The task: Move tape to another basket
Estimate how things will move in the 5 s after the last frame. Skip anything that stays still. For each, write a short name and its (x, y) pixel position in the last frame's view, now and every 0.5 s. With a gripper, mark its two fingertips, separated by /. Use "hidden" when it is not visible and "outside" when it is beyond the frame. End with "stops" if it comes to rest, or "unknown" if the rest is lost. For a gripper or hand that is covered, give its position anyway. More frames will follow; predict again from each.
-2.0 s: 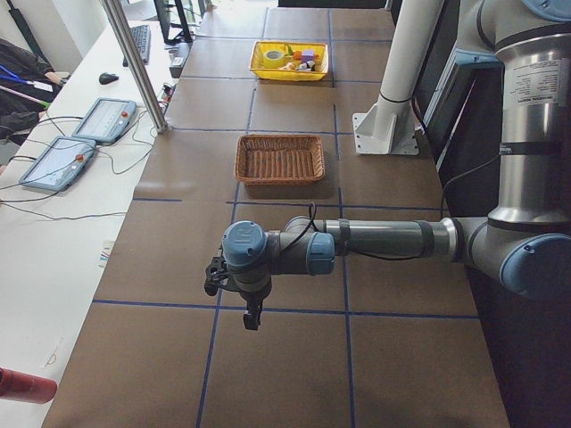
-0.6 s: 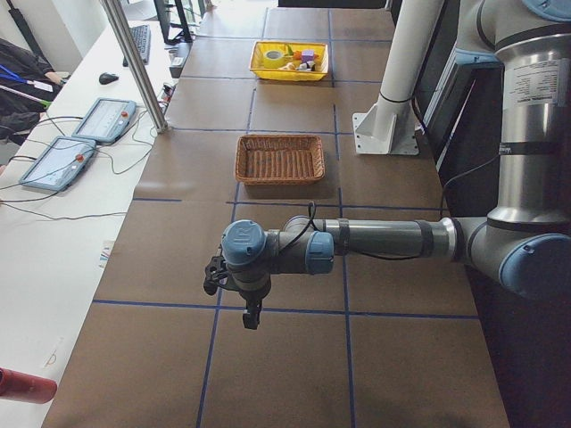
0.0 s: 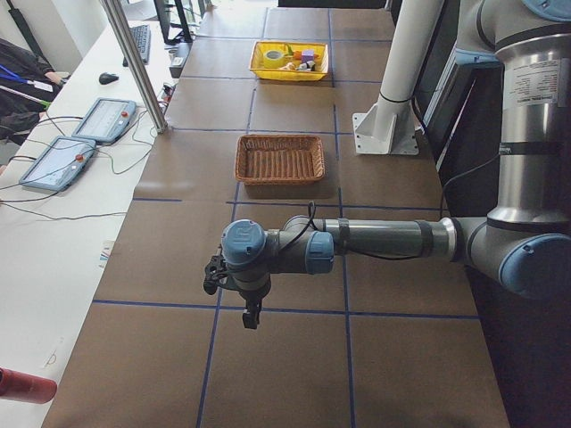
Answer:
yellow tape roll: (273, 60) (273, 60) (273, 60) (273, 60) (273, 60) (273, 60) (273, 60) (273, 60) (273, 60) (271, 57) (266, 50)
robot's left gripper: (256, 322)/(263, 289) (256, 322)/(263, 289) (258, 322)/(265, 290) (258, 322)/(265, 289) (258, 320)/(265, 287) (259, 317)/(265, 285) (258, 316)/(265, 283) (257, 314)/(264, 282) (258, 314)/(264, 281) (258, 312)/(264, 279) (257, 307)/(264, 274)
robot's right gripper: (286, 7)/(287, 2) (285, 6)/(285, 1) (277, 8)/(276, 3) (271, 17)/(269, 12) (273, 37)/(273, 31) (275, 51)/(274, 43) (276, 58)/(275, 50) (278, 61)/(278, 52) (280, 64)/(279, 55) (278, 60)/(278, 58) (272, 52)/(273, 51)

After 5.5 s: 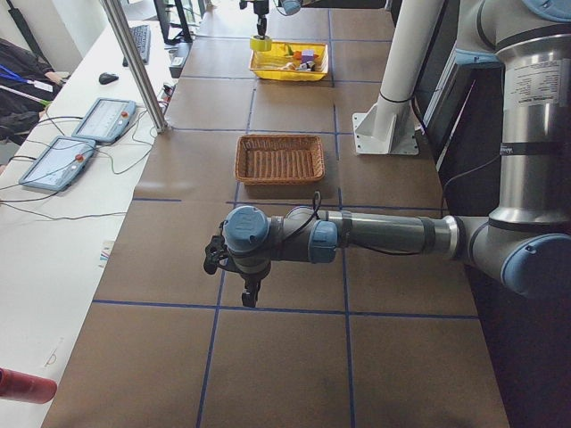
yellow tape roll: (260, 44) (264, 51) (270, 57) (277, 63) (287, 66) (302, 60) (316, 54) (320, 56) (324, 58) stops
robot's left gripper: (254, 299)/(262, 267) (249, 259)/(256, 229) (259, 208)/(261, 182) (267, 166)/(264, 140) (281, 130)/(275, 105) (297, 95)/(289, 71) (305, 80)/(295, 57) (314, 70)/(304, 47) (319, 62)/(309, 41) stops
robot's right gripper: (266, 47)/(266, 47) (269, 53)/(270, 53) (273, 66)/(274, 67) (280, 78)/(282, 79) (289, 76)/(290, 79) (301, 71)/(303, 74) (321, 66)/(322, 70) (325, 68)/(326, 72) (327, 72)/(328, 76) (329, 75)/(331, 78) (331, 74)/(333, 78)

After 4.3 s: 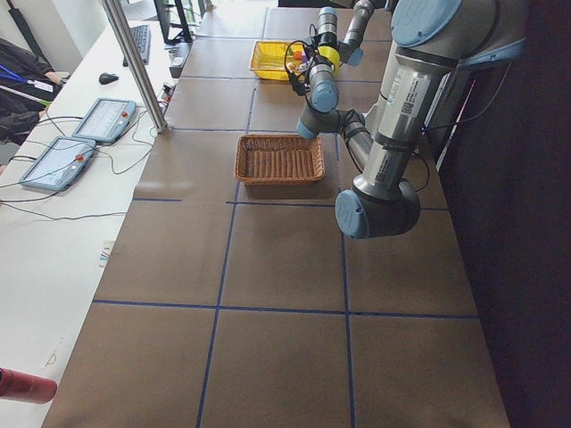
yellow tape roll: (326, 60) (327, 60) (327, 61) (322, 64) (318, 67) (312, 73) (302, 94) (293, 115) (292, 136) (290, 149) (288, 154)
robot's left gripper: (321, 62)/(310, 41) (322, 62)/(311, 41) (321, 60)/(312, 43) (318, 51)/(317, 51) (315, 50)/(315, 50) (305, 65)/(305, 64) (297, 88)/(297, 87) (289, 109)/(289, 109) (287, 132)/(287, 132) (291, 143)/(291, 143) (290, 150)/(290, 149)
robot's right gripper: (328, 74)/(329, 78) (331, 74)/(332, 78) (331, 74)/(332, 78) (329, 66)/(333, 79) (327, 60)/(332, 79) (314, 57)/(319, 75) (289, 57)/(294, 68) (269, 61)/(274, 64) (262, 57)/(265, 53) (267, 44)/(266, 37) (273, 29)/(270, 21)

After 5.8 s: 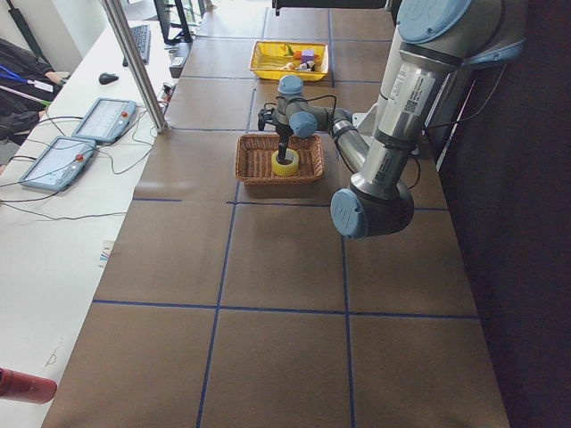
robot's left gripper: (283, 159)/(284, 148) (269, 166)/(273, 149) (257, 199)/(263, 178) (254, 243)/(260, 217) (250, 287)/(258, 258) (255, 307)/(263, 276) (261, 317)/(267, 284) stops
robot's right gripper: (280, 20)/(277, 13) (284, 17)/(281, 10) (287, 10)/(285, 5) stops

